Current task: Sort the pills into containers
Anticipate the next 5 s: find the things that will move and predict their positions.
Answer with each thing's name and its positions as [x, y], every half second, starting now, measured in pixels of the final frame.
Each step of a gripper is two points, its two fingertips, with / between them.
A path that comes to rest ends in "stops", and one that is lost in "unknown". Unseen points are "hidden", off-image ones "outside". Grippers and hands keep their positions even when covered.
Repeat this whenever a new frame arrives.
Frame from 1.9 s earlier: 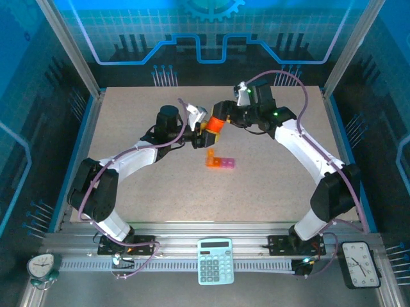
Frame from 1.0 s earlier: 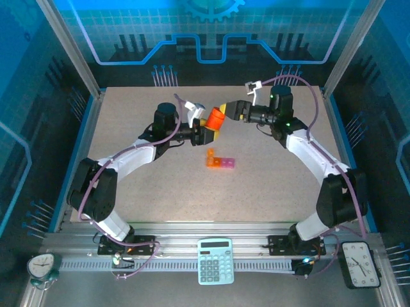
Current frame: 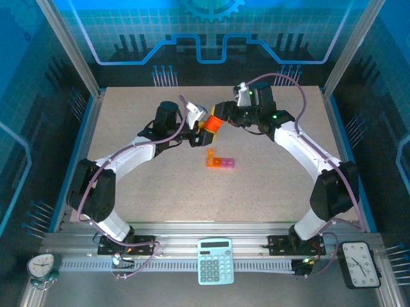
robot's right gripper: [213, 113]/[219, 116] [216, 113]/[223, 113] [220, 108]/[231, 115] [216, 113]/[226, 120] [217, 115]/[222, 116] [223, 107]/[233, 109] [222, 108]/[234, 116] [217, 115]/[223, 119] [218, 113]/[223, 114] [229, 103]/[241, 108] [222, 112]/[234, 120]

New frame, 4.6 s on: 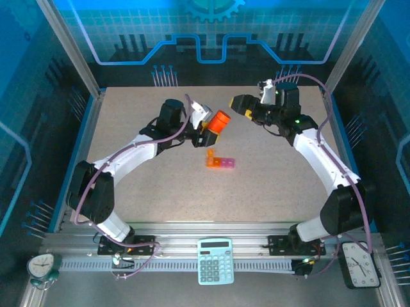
robot's right gripper: [230, 104]/[242, 111] [220, 112]/[233, 120] [219, 116]/[225, 120] [222, 113]/[226, 113] [229, 105]/[236, 105] [223, 108]/[235, 115] [219, 114]/[227, 120] [221, 114]/[225, 115] [228, 104]/[235, 106] [224, 106]/[234, 114] [220, 112]/[230, 119]

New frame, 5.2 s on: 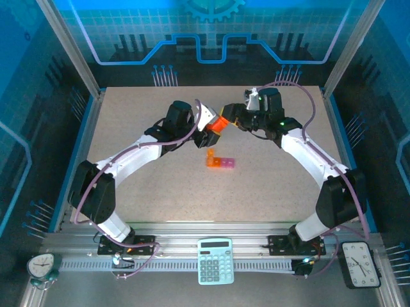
orange pill bottle: [215, 127] [215, 126] [213, 125] [205, 128] [199, 130] [197, 131] [197, 134] [197, 139] [198, 141] [201, 145] [203, 154]
orange bottle cap: [226, 117] [227, 113] [238, 110] hidden [260, 156] [260, 156] [261, 157] [261, 157] [261, 157] [261, 157] hidden
robot's left gripper: [213, 127]/[219, 135] [214, 127]/[219, 134] [213, 130]/[216, 136] [207, 133]/[212, 138] [198, 134]/[205, 138] [196, 134]/[204, 138] [196, 138]/[204, 142] [196, 145]/[204, 149] [196, 146]/[204, 150] [197, 148]/[204, 152] [202, 161]/[209, 165]
robot's right gripper: [221, 113]/[227, 118] [223, 112]/[227, 114] [237, 109]/[241, 107] [247, 138]/[255, 140] [257, 150]/[266, 153] [254, 152]/[269, 158] [242, 142]/[250, 144] [231, 152]/[234, 153] [229, 159]/[233, 160] [227, 155]/[237, 157] [233, 155]/[246, 157]

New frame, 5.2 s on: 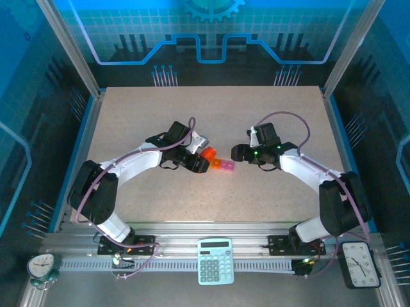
robot's left gripper: [200, 164]/[208, 168] [196, 167]/[205, 171] [195, 168]/[203, 173] [195, 168]/[203, 173] [194, 166]/[203, 173] [194, 167]/[202, 174] [195, 165]/[203, 172] stops
robot's right gripper: [233, 155]/[247, 157] [229, 159]/[243, 160] [225, 161]/[240, 160] [226, 164]/[240, 163] stops

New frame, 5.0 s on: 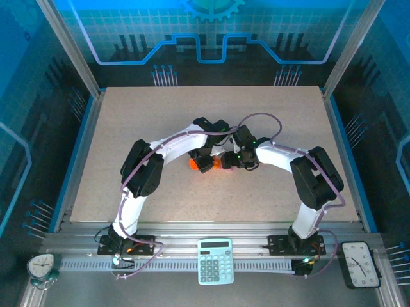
robot's right gripper: [225, 164]/[240, 163] [225, 164]/[240, 163] [225, 164]/[240, 163] [226, 165]/[240, 163] [225, 165]/[240, 163] [230, 158]/[245, 158] [234, 159]/[248, 160] [234, 158]/[248, 160] [234, 158]/[248, 160] [234, 158]/[248, 160] [234, 155]/[249, 157]

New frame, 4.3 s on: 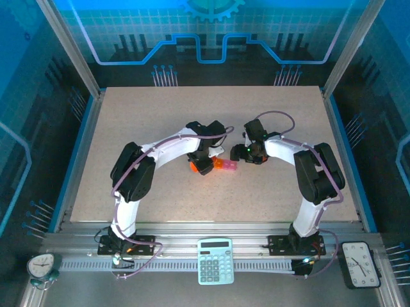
orange pill bottle: [202, 163] [205, 163] [207, 162] [213, 144] [206, 126] [199, 114] [202, 122] [205, 123] [208, 123] stops
robot's left gripper: [197, 162]/[203, 171] [196, 164]/[202, 173] [200, 161]/[208, 169] [211, 144]/[218, 152] [208, 122]/[216, 131] [200, 110]/[207, 119] [203, 121]/[210, 129] [205, 123]/[212, 132] [210, 124]/[214, 133] [213, 126]/[216, 134] [213, 128]/[217, 136]
robot's right gripper: [234, 158]/[248, 160] [234, 156]/[248, 159] [236, 152]/[250, 154] [245, 146]/[260, 149] [257, 144]/[273, 148] [258, 146]/[275, 149] [257, 149]/[275, 151] [255, 149]/[273, 151] [244, 118]/[261, 123] [217, 122]/[233, 124] [208, 117]/[223, 119]

